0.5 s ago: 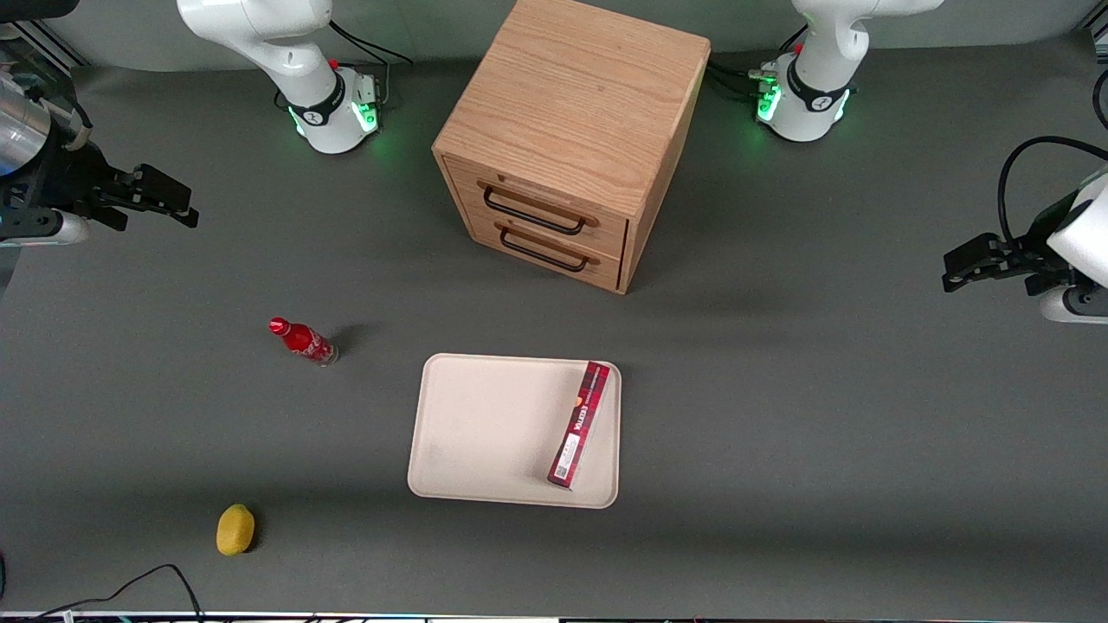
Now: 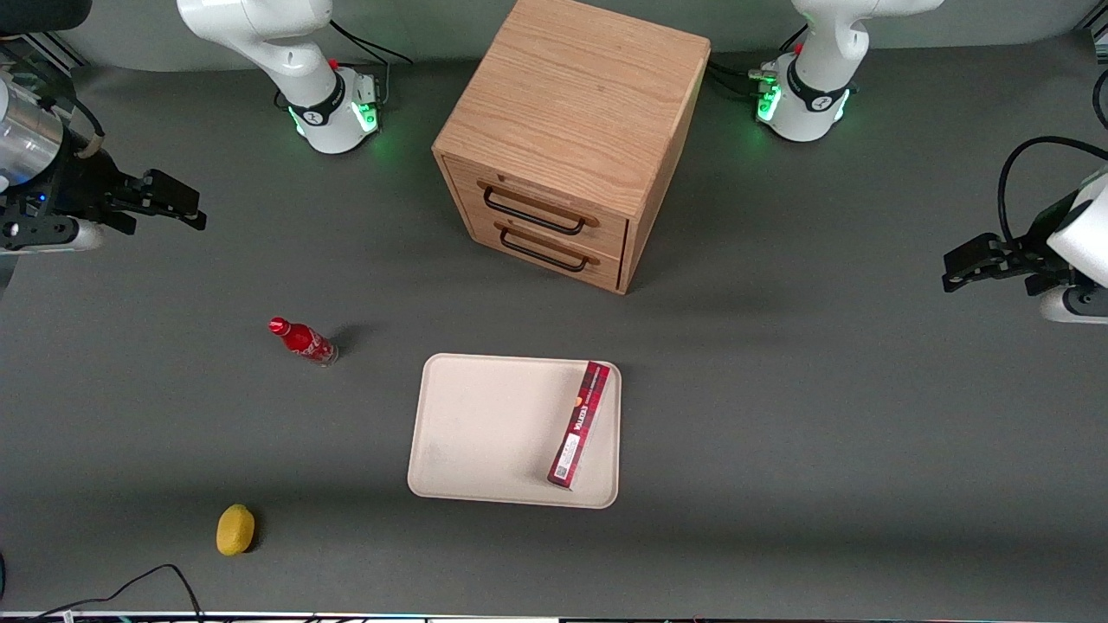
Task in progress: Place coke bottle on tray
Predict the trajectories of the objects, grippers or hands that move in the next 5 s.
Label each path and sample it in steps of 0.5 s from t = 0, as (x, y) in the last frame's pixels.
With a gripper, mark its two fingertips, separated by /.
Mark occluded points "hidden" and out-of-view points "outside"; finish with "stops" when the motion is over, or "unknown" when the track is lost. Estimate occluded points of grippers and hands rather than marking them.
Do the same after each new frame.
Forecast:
red coke bottle: (305, 343) (305, 343) (305, 343) (305, 343) (305, 343) (284, 328) (245, 300) (288, 334) (378, 408) (425, 440) (434, 447)
gripper: (137, 228)/(202, 224) (173, 262)/(231, 257) (231, 304)/(282, 296) (247, 330)/(295, 321) (271, 331)/(288, 328) (252, 316)/(269, 313) (154, 256)/(177, 252) (267, 334)/(289, 330) (347, 405)/(367, 403) (396, 433)/(414, 433) (406, 441)/(424, 441)

